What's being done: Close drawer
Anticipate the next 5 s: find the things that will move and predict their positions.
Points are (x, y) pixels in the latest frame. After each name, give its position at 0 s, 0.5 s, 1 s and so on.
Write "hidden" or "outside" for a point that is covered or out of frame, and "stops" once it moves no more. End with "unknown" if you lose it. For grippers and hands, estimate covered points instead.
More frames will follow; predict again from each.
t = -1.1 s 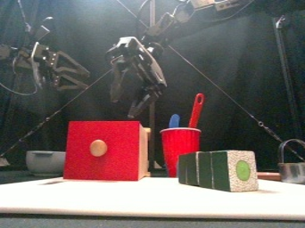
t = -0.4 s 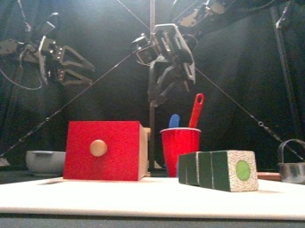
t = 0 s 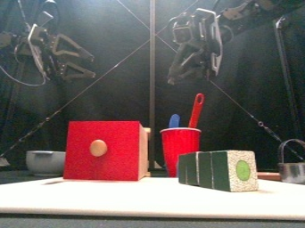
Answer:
red plastic utensil: (194, 119) (194, 119) (191, 122) (189, 126) (193, 127) stops
robot's left gripper: (80, 63) (80, 63) (85, 69) (86, 73) (85, 75) (84, 75) (86, 81) (105, 98) (113, 112) (118, 130) (119, 134)
robot's right gripper: (179, 70) (191, 55) (181, 93) (160, 123) (154, 131) (149, 132) (159, 133) (147, 104) (135, 117) (121, 125) (102, 135)

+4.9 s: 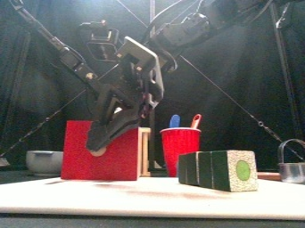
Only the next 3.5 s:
red drawer with wooden knob: (102, 150) (104, 151) (107, 152) (110, 152) (114, 153) (117, 153) stops
robot's left gripper: (119, 134) (119, 134) (119, 135) (120, 135) (120, 135) (120, 136) (120, 136) (124, 120)
robot's right gripper: (102, 133) (105, 139) (111, 144) (113, 144) (118, 146) (120, 147) (120, 143) (131, 99)

